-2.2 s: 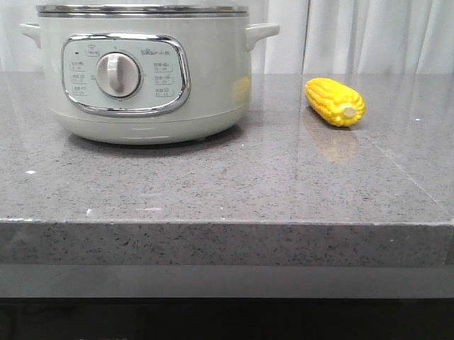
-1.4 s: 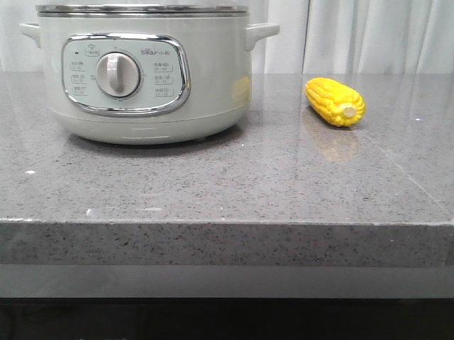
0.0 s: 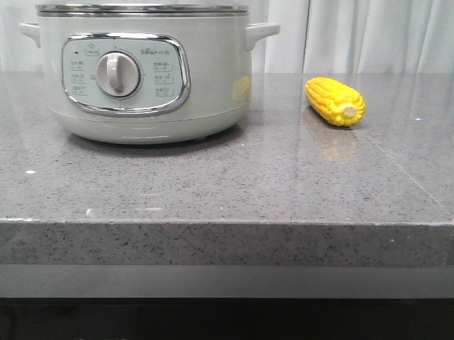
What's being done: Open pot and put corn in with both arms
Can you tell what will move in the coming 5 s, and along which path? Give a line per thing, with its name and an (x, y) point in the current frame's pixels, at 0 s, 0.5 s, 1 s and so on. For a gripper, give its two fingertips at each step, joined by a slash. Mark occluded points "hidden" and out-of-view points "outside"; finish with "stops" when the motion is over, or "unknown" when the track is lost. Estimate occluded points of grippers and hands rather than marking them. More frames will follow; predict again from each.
robot's right gripper: outside outside outside outside outside outside outside outside outside outside (369, 14)/(420, 18)

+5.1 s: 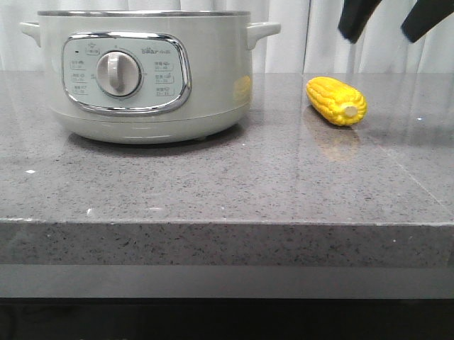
yellow corn cob: (335, 101) (335, 101) (337, 101) (340, 93) (377, 3) hidden hidden hidden hidden hidden hidden
robot's right gripper: (356, 25)/(406, 29) (323, 76)/(365, 78) (320, 102)/(361, 104) (329, 101)/(357, 102) outside outside outside (161, 5)/(191, 6) (161, 28)/(196, 28) (158, 27)/(199, 27) outside

